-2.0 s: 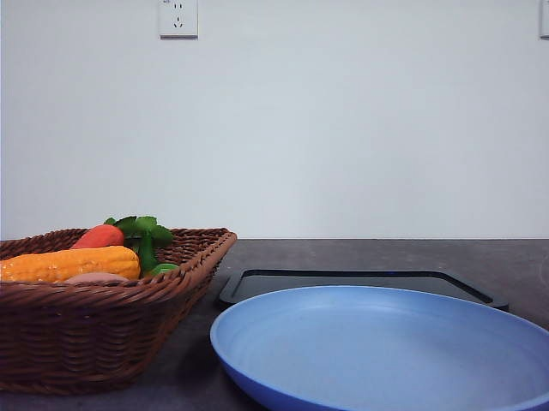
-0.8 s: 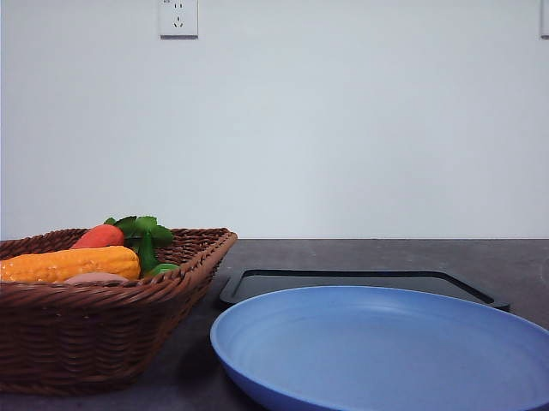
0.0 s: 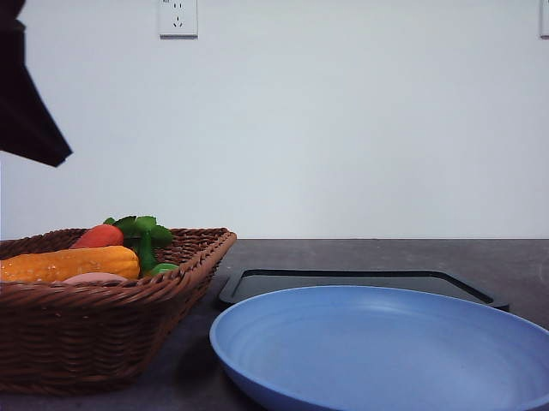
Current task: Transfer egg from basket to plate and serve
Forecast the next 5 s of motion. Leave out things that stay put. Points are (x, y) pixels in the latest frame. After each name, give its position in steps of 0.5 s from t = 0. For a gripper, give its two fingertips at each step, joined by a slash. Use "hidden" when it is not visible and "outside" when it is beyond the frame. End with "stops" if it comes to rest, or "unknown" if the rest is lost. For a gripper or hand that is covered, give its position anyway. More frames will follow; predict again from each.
brown egg: (96, 295) (96, 295) (96, 295) (96, 295) (96, 295) (101, 293) (149, 199) (194, 111) (366, 126) (393, 212) (413, 232)
blue plate: (388, 354) (388, 354) (389, 354) (422, 341) (436, 278) (431, 262) (421, 256) (412, 251) (405, 257) (405, 257) (410, 271)
left gripper: (70, 153)/(58, 164) (93, 140)/(59, 178) (93, 140)/(59, 180) (108, 153)/(60, 199) (112, 251)/(70, 252) (115, 308)/(75, 301) (169, 211)/(120, 204) (220, 120)/(161, 113) (401, 128)/(336, 140) (427, 229)/(362, 218) (431, 241)/(365, 234)
right gripper: outside (521, 321)/(547, 360) (504, 351)/(522, 377) (538, 320)/(547, 347) outside outside outside (547, 241)/(547, 270) (544, 253)/(547, 281) (544, 253)/(547, 281) (547, 263)/(547, 291)

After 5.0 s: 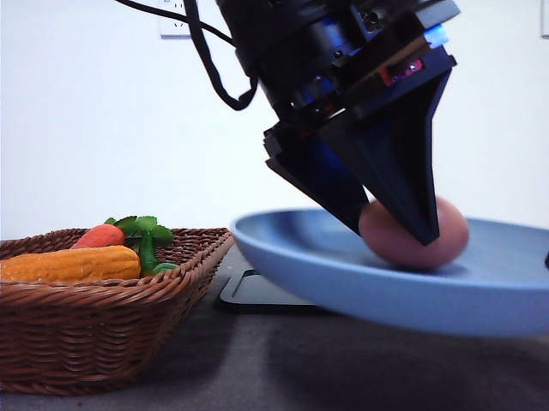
brown egg: (413, 232) (355, 228) (331, 244) (306, 261) stops
blue plate: (410, 271) (401, 252) (383, 264) (365, 276) (370, 276) stops
left gripper: (431, 241)/(365, 234) (331, 22)/(321, 21) outside outside outside (171, 34)/(163, 38) (102, 70)/(96, 75) (48, 85)/(43, 91) (29, 89)/(24, 96) (19, 91)/(14, 99) outside
right gripper: (547, 263)/(547, 291) (501, 240)/(511, 259) (465, 256)/(483, 270) (429, 271)/(455, 280) (470, 204)/(486, 211) (503, 128)/(510, 133) (502, 70)/(507, 76) (495, 99)/(499, 105) (500, 123)/(504, 130) (503, 136)/(506, 144) (503, 136)/(507, 144)

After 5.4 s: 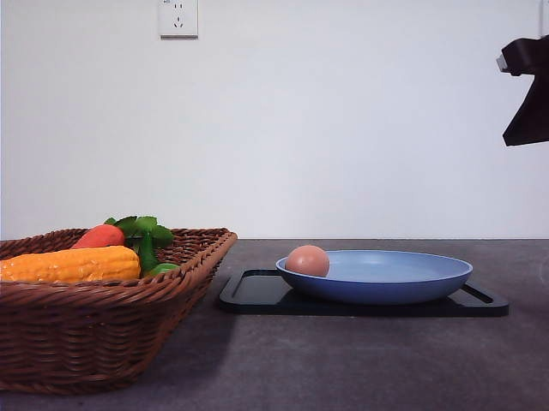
right gripper: (504, 136)/(507, 145) (504, 136)/(507, 145) (504, 136)/(507, 145) (523, 99)/(526, 107) outside outside outside outside outside outside outside

